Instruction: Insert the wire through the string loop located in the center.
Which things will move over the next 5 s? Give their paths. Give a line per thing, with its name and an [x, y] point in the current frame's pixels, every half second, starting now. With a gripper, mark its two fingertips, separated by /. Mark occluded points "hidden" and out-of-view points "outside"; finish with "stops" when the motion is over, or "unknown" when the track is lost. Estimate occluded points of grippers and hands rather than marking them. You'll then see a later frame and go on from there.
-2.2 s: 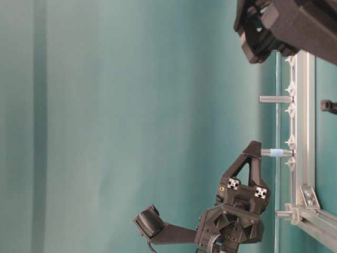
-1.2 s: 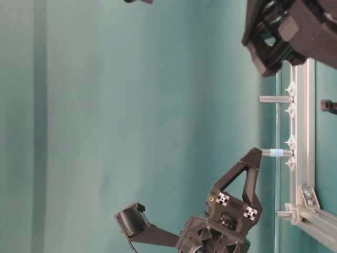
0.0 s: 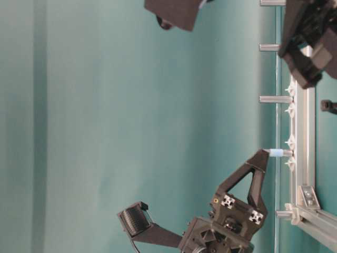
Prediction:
left gripper: [266, 150]/[265, 151] [267, 151]/[266, 152] [269, 153]/[268, 154] [266, 152]/[265, 153] [265, 152]/[264, 153] [266, 152]/[265, 153] [267, 153]/[266, 154] [269, 154]/[268, 155] [269, 156]/[268, 157] stops

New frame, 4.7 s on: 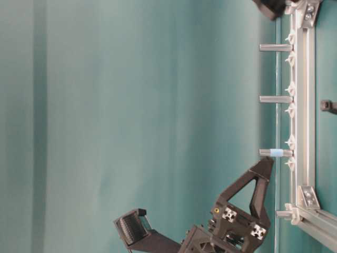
left gripper: [271, 158]/[270, 159] [271, 158]/[270, 159] [271, 158]/[270, 159] [271, 158]/[270, 159] [271, 158]/[270, 159] [271, 158]/[270, 159] [272, 158]/[271, 159] [278, 159]/[276, 160] [290, 162]/[286, 161] [312, 170]/[303, 167] [336, 186]/[318, 177]

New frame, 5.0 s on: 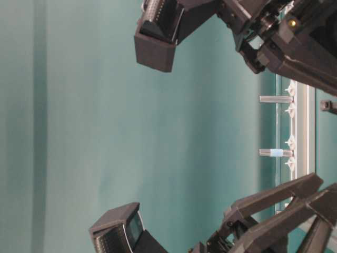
black zip tie: [329, 106] [329, 106] [329, 106] [329, 106] [329, 106] [328, 106] [327, 107] [328, 107] [329, 107] [331, 109] [332, 115]
left gripper: [336, 187]/[319, 177] [336, 168]/[332, 158] outside outside outside outside outside outside outside outside outside
right gripper: outside outside outside outside outside outside [336, 101]/[336, 82] [334, 67]/[336, 39] [330, 41]/[336, 8] [330, 36]/[336, 3] [330, 36]/[336, 3]

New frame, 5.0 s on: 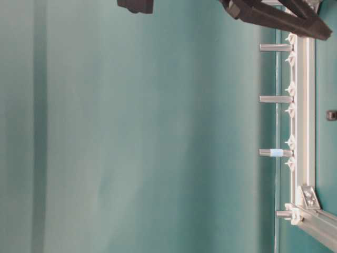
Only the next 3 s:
black zip tie: [332, 115] [334, 115] [334, 109] [331, 108] stops
right gripper: [330, 36]/[336, 3] [330, 36]/[336, 3] [330, 36]/[336, 3] [330, 36]/[336, 3] [321, 37]/[336, 5] [276, 29]/[298, 1] [260, 12]/[282, 0]

